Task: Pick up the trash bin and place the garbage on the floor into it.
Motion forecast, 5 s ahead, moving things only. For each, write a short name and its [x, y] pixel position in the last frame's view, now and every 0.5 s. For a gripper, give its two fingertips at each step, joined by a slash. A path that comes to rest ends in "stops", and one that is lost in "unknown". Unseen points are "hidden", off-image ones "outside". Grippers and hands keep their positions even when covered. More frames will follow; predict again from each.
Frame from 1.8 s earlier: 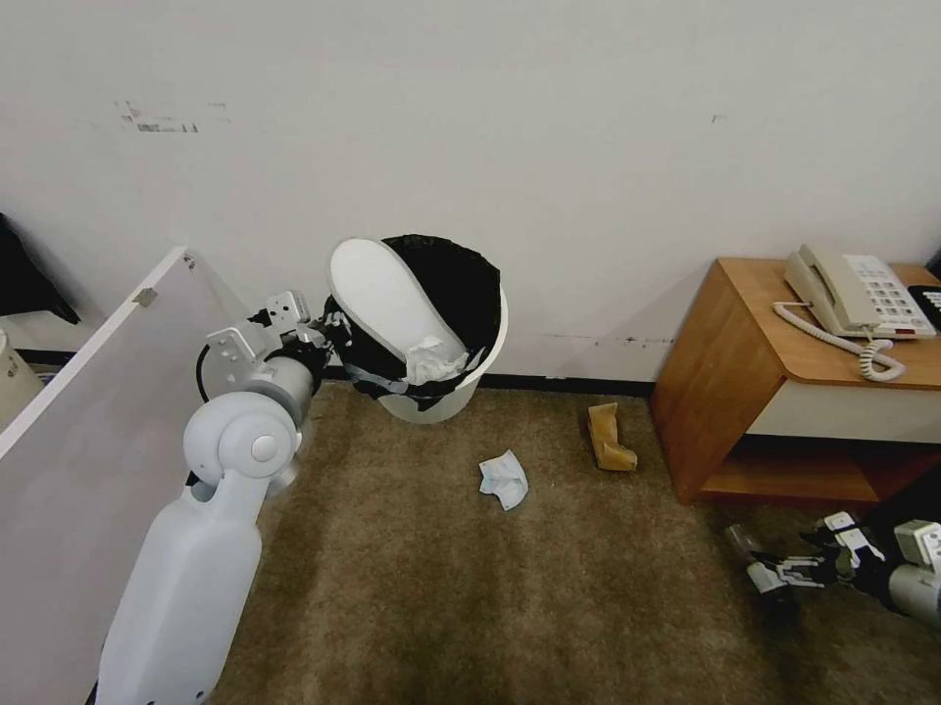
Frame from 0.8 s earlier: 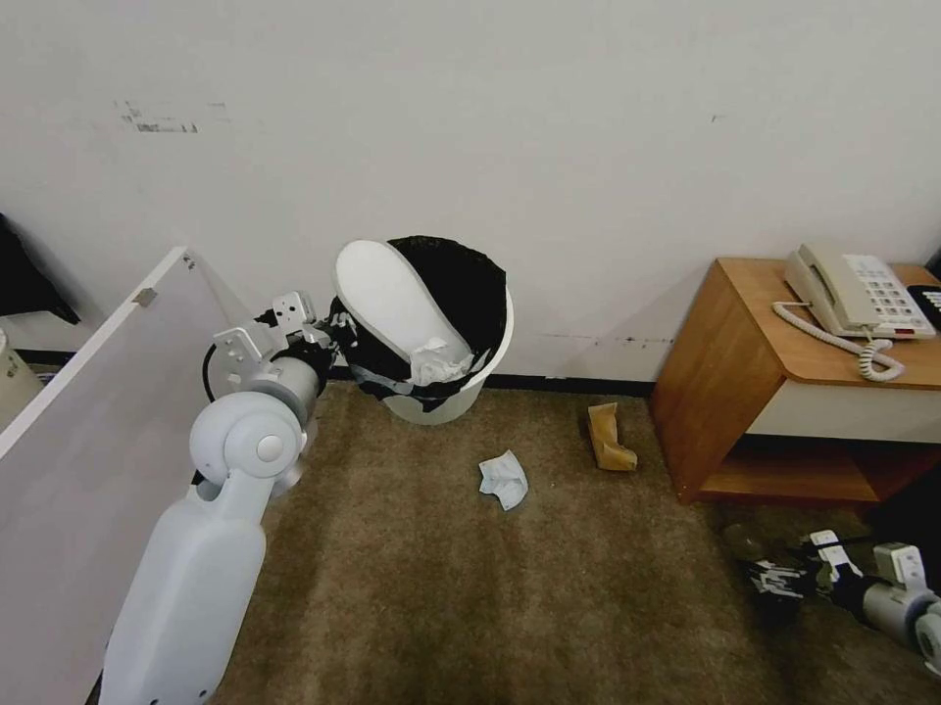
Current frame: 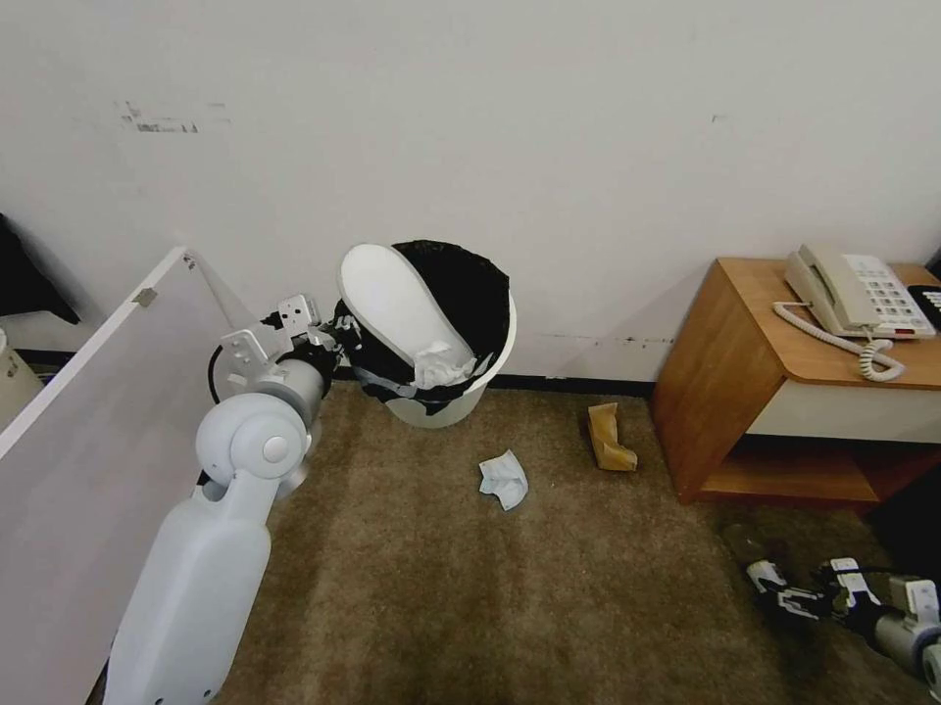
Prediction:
white trash bin with black liner: [429, 333] [437, 335] [441, 336] [442, 335] [443, 336] [443, 337] [443, 339] [443, 341] [441, 342] [441, 342] [446, 351]
clear plastic bottle: [759, 567] [759, 567] [759, 567] [759, 567] [759, 567] [758, 567] [757, 567] [756, 567] [757, 567] [760, 570] [726, 548]
robot's left gripper: [354, 311]/[356, 310] [363, 310]/[365, 309] [366, 311]/[368, 310] [367, 310]/[369, 309] [366, 311]/[369, 310] [369, 312]/[371, 311] [370, 315]/[372, 314] [368, 316]/[371, 316] [367, 318]/[369, 317] [367, 317]/[369, 316] [371, 323]/[374, 323]
robot's right gripper: [816, 577]/[764, 581] [818, 578]/[765, 580] [821, 576]/[767, 578] [804, 575]/[776, 577] [782, 580]/[781, 580] [797, 576]/[767, 581] [797, 571]/[746, 578] [780, 567]/[746, 573] [770, 571]/[757, 573] [773, 571]/[761, 575] [751, 547]/[741, 554]

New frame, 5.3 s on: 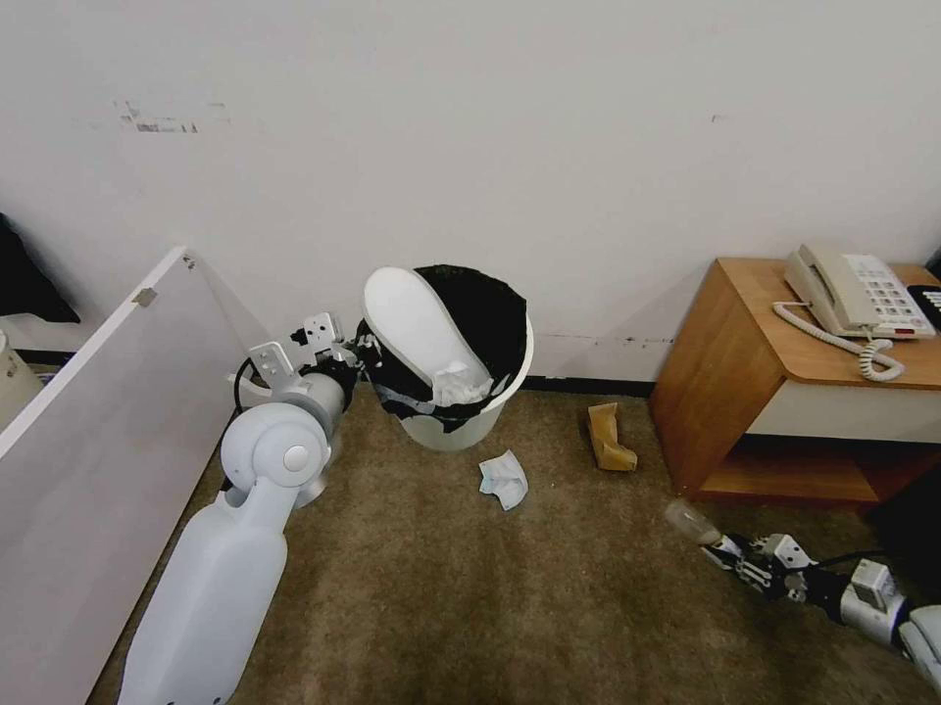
white trash bin with black liner: [448, 357] [458, 384] [469, 406] [485, 424] [512, 442] [567, 446] [588, 446] [599, 446] [596, 445] [592, 443] [563, 424]
clear plastic bottle: [706, 535] [675, 484] [650, 427] [634, 359] [620, 329] [612, 335] [615, 342] [621, 347] [589, 424] [570, 462] [545, 443]
robot's left gripper: [375, 333]/[378, 332] [386, 359]/[388, 358] [398, 377]/[400, 376] [416, 392]/[419, 391] [444, 406]/[446, 405] [496, 402]/[499, 401] [532, 400]/[534, 400] [530, 400]/[533, 400] [525, 398]/[527, 398] [520, 396]/[522, 396] [501, 391]/[503, 391]
robot's right gripper: [719, 538]/[711, 549] [690, 499]/[683, 511] [660, 424]/[652, 439] [648, 360]/[638, 376] [636, 331]/[627, 349] [625, 343]/[618, 363] [630, 346]/[622, 365] [637, 351]/[627, 366] [650, 339]/[622, 379] [662, 332]/[622, 390] [672, 312]/[626, 369]

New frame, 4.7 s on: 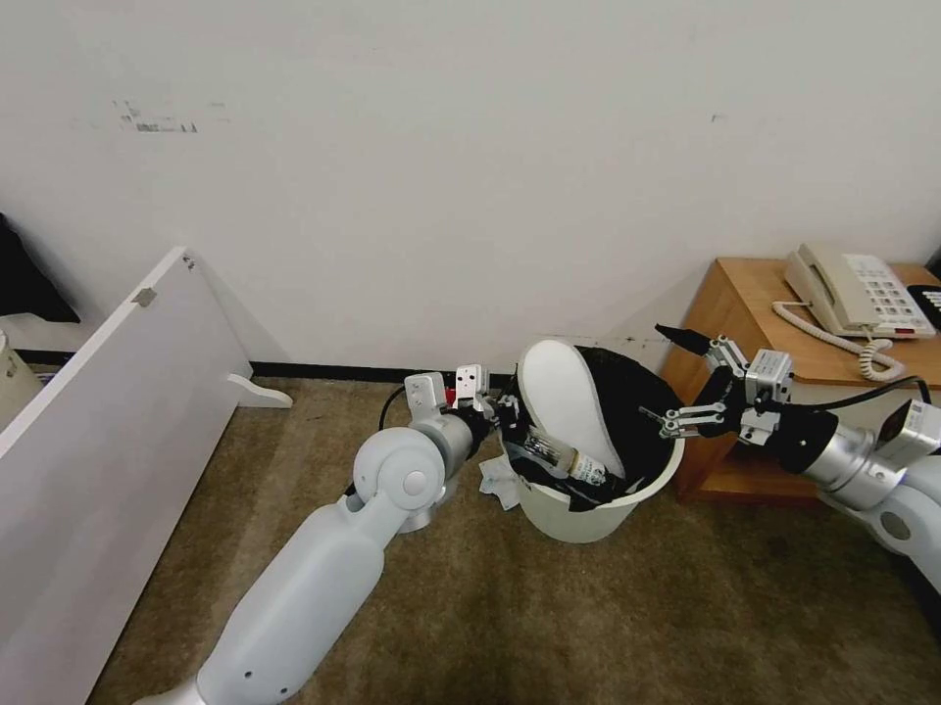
white trash bin with black liner: [591, 442] [544, 413] [484, 350] [445, 328] stops
clear plastic bottle: [569, 461] [529, 430] [475, 382] [439, 360] stops
brown paper bag: hidden [609, 439] [609, 439] [610, 439] [617, 442] [638, 450] [659, 458] [682, 468] [680, 467] [686, 471] [699, 478]
robot's left gripper: [518, 396]/[520, 396] [475, 376]/[478, 376] [412, 320]/[414, 319] [369, 303]/[372, 302] stops
robot's right gripper: [663, 330]/[623, 388] [697, 284]/[640, 332] [834, 224]/[737, 253] [875, 254]/[773, 268] [867, 260]/[768, 272] [860, 258]/[763, 271] [860, 254]/[762, 268] [860, 252]/[761, 268] [857, 251]/[758, 267] [848, 253]/[751, 270] [844, 253]/[748, 271]

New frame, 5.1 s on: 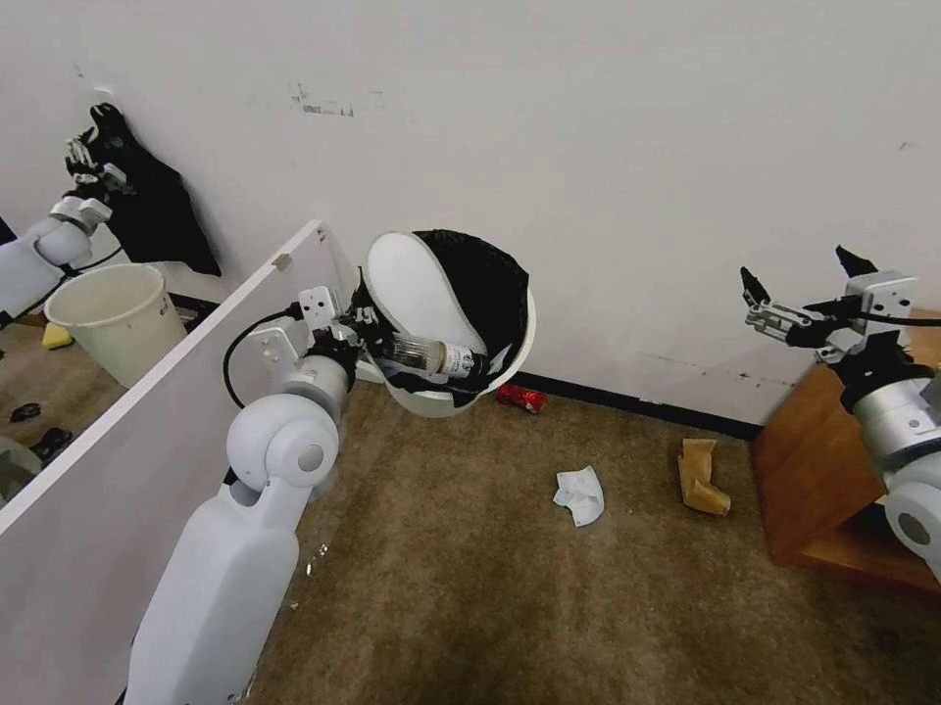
white trash bin with black liner: [445, 323] [447, 325] [444, 322] [440, 338] [435, 348] stops
clear plastic bottle: [441, 357] [443, 358] [438, 357] [430, 376] [423, 387] [424, 393] [427, 395] [428, 392] stops
brown paper bag: [701, 479] [719, 489] [776, 521] [775, 521] [775, 521] [775, 521] [777, 525] [781, 532] [783, 535] [790, 548] [797, 563]
robot's left gripper: [368, 299]/[371, 298] [370, 300]/[373, 299] [367, 298]/[369, 297] [372, 313]/[375, 312] [353, 319]/[356, 318] [355, 322]/[358, 322] [360, 324]/[363, 323] stops
robot's right gripper: [843, 253]/[747, 271] [841, 252]/[746, 271] [840, 253]/[745, 272] [847, 261]/[751, 280] [844, 270]/[750, 287] stops

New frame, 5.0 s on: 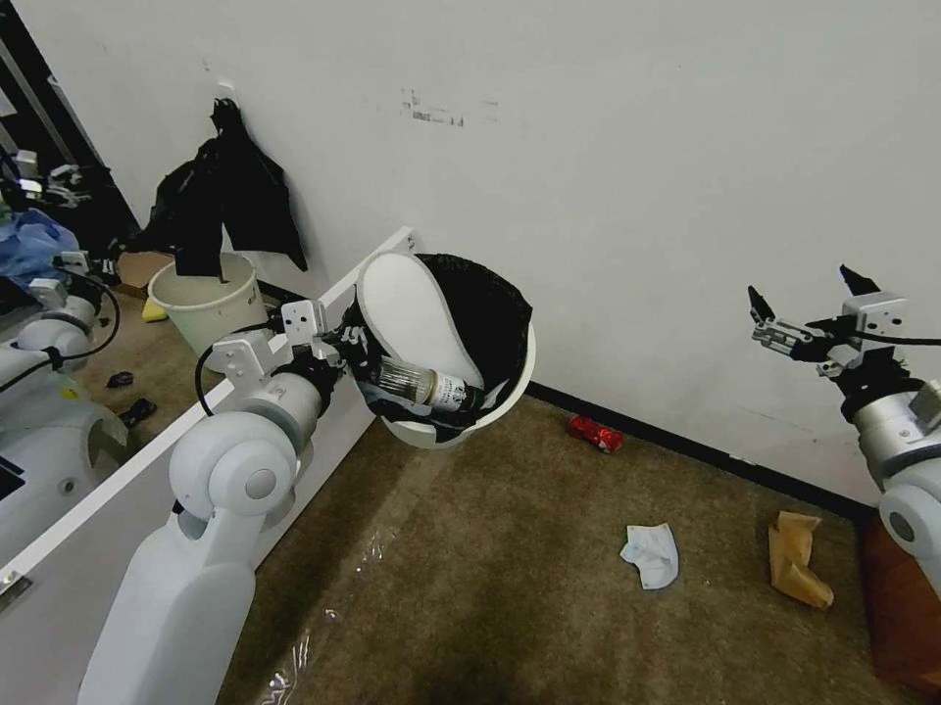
brown paper bag: [797, 563] [819, 599] stops
robot's right gripper: [847, 272]/[754, 290] [844, 268]/[752, 287] [847, 268]/[755, 287] [834, 341]/[752, 344] [790, 415]/[717, 414] [792, 474]/[723, 468] [808, 526]/[740, 517] [827, 555]/[759, 541] [852, 574]/[783, 556] [852, 582]/[785, 562] [836, 585]/[775, 567]

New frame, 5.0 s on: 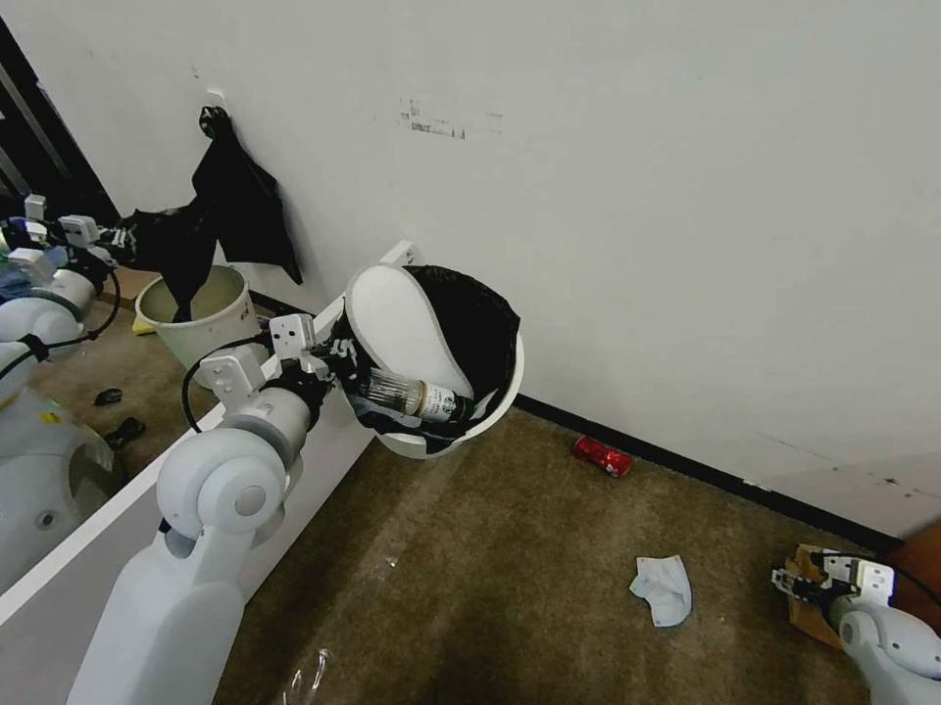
white trash bin with black liner: [429, 361] [430, 362] [431, 363] [432, 369] [432, 382] [444, 403] [476, 428] [520, 447] [548, 449] [575, 451] [597, 452]
clear plastic bottle: [419, 398] [420, 399] [421, 400] [422, 405] [423, 416] [435, 429] [466, 449] [506, 466] [530, 469] [554, 472] [573, 474]
brown paper bag: [819, 599] [819, 592] [819, 585] [807, 540] [773, 489] [698, 410] [660, 334] [647, 317] [635, 343] [623, 370] [613, 391]
robot's left gripper: [351, 330]/[354, 330] [352, 330]/[354, 330] [352, 331]/[355, 331] [354, 335]/[357, 335] [356, 349]/[358, 348] [363, 367]/[365, 366] [400, 390]/[402, 389] [451, 405]/[454, 404] [499, 406]/[501, 406] [519, 400]/[521, 400] [521, 400]/[523, 400]
robot's right gripper: [836, 585]/[775, 567] [819, 585]/[795, 577] [815, 566]/[815, 566] [812, 530]/[812, 530] [766, 477]/[766, 477] [695, 402]/[695, 403] [655, 328]/[655, 329] [639, 310]/[639, 310] [623, 333]/[623, 333] [615, 365]/[615, 365] [606, 388]/[606, 389]

